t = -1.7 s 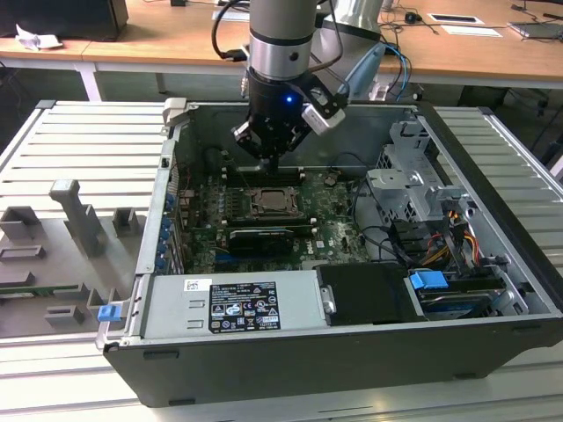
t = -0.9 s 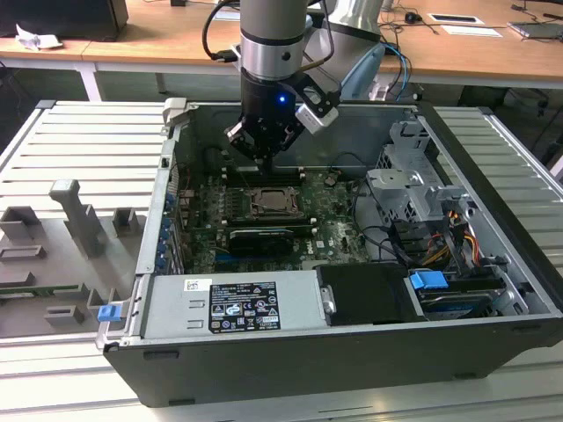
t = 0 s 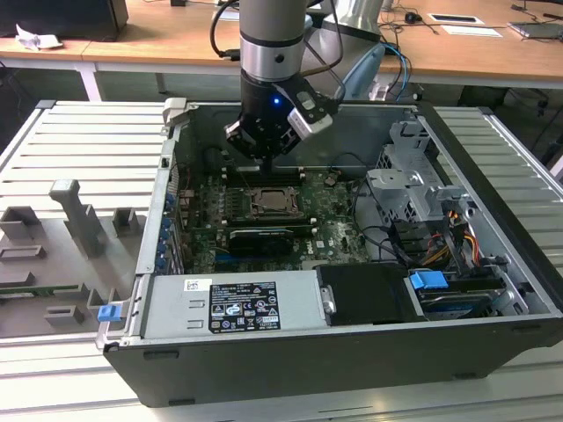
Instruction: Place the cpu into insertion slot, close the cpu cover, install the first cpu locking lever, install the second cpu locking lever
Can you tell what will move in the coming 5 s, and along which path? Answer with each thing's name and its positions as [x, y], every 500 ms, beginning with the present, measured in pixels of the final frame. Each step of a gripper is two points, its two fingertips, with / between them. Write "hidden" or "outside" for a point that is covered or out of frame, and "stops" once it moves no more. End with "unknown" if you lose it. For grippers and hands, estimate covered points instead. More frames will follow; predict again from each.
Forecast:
gripper: [266, 177]/[266, 177] [266, 177]/[266, 177] [261, 177]/[260, 177] [260, 177]/[259, 177] [254, 178]/[254, 178] [247, 178]/[247, 178] [243, 178]/[242, 178] [238, 178]/[237, 178] [232, 178]/[232, 179] [231, 178]/[231, 178] [228, 175]/[228, 175]

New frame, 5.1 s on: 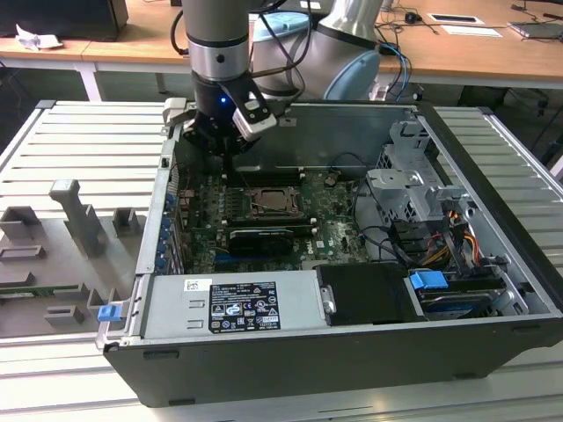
thin metal CPU locking lever: [244, 178] [244, 178] [244, 178] [245, 178] [247, 177] [251, 176] [255, 176] [263, 178] [269, 179] stops
gripper: [228, 175]/[228, 175] [228, 172]/[228, 172] [231, 172]/[230, 172] [233, 172]/[232, 172] [238, 172]/[238, 172] [243, 172]/[243, 172] [249, 172]/[249, 172] [253, 172]/[253, 172] [256, 173]/[256, 173] [259, 173]/[259, 173] [262, 173]/[262, 173]

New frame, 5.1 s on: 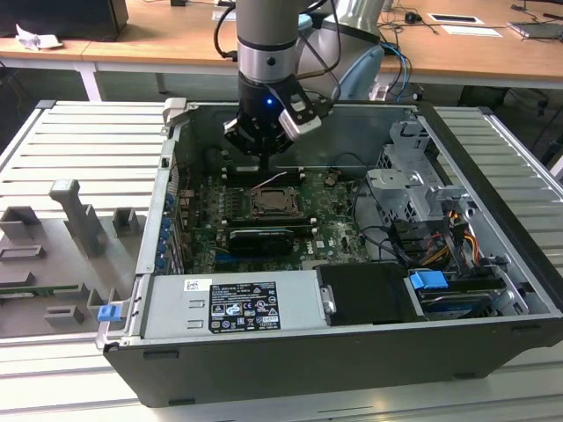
gripper: [262, 173]/[262, 173] [267, 172]/[267, 172] [269, 174]/[268, 174] [268, 177]/[268, 177] [268, 178]/[268, 178] [268, 178]/[268, 178] [269, 178]/[268, 178] [270, 178]/[269, 178] [270, 178]/[270, 178] [272, 178]/[272, 178] [276, 179]/[275, 179]

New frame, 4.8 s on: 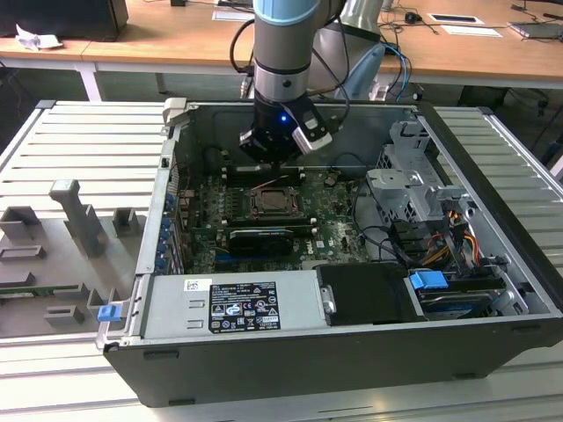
gripper: [274, 178]/[274, 178] [278, 180]/[277, 180] [280, 184]/[280, 184] stops

